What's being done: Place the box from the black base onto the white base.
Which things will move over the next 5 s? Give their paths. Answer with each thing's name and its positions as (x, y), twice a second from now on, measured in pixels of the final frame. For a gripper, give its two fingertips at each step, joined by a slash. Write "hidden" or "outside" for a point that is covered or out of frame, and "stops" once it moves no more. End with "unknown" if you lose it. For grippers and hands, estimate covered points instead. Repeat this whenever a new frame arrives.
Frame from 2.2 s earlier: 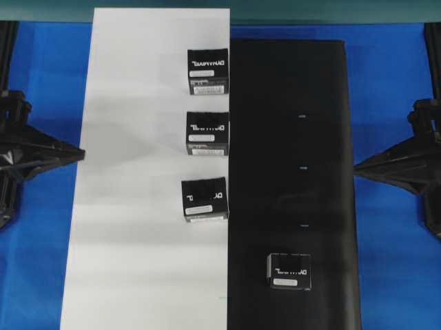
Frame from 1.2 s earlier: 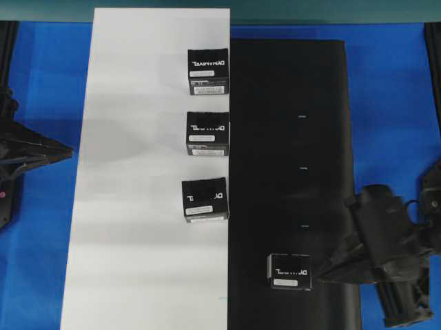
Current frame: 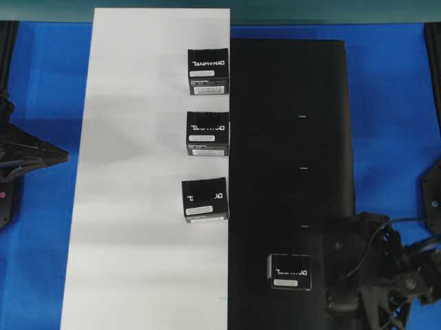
black Dynamixel box: (289, 272) (289, 272) (289, 272) (289, 272) (289, 272) (289, 272) (289, 272) (288, 264) (288, 257) (284, 259) (264, 278)
robot's right gripper: (328, 318)/(322, 258) (324, 316)/(323, 258) (322, 308)/(321, 252) (316, 306)/(314, 250) (306, 299)/(305, 244) (293, 299)/(291, 245) (288, 299)/(287, 245) (287, 293)/(286, 251) (287, 290)/(286, 257) (282, 283)/(283, 246) (263, 303)/(265, 262)

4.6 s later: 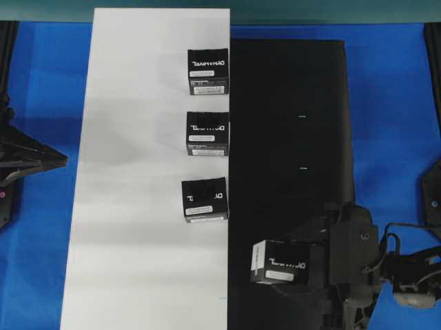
black Dynamixel box: (281, 263) (258, 283) (224, 281) (217, 281) (210, 280) (204, 279) (204, 277) (206, 275) stops
robot's left gripper: (65, 155)/(65, 155) (66, 159)/(66, 159) (66, 162)/(66, 162) (59, 162)/(59, 162) (58, 163)/(58, 163) (59, 165)/(59, 165) (59, 166)/(59, 166) (57, 166)/(57, 166) (52, 165)/(52, 165) stops
robot's right gripper: (279, 290)/(280, 251) (256, 309)/(257, 267) (221, 308)/(225, 265) (204, 305)/(206, 264) (201, 307)/(204, 264) (204, 310)/(207, 258) (201, 311)/(204, 248) (223, 311)/(225, 244) (262, 327)/(257, 259) (300, 318)/(293, 251) (335, 302)/(324, 236)

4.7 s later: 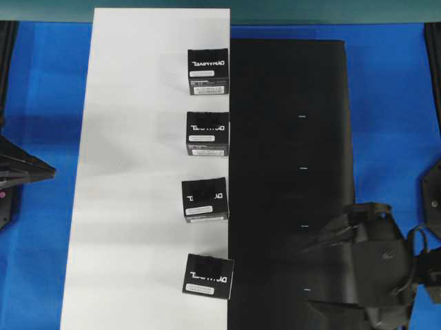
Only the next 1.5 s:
robot's right gripper: (313, 312)/(305, 245) (349, 293)/(337, 227) (371, 277)/(358, 213) (384, 266)/(371, 203)

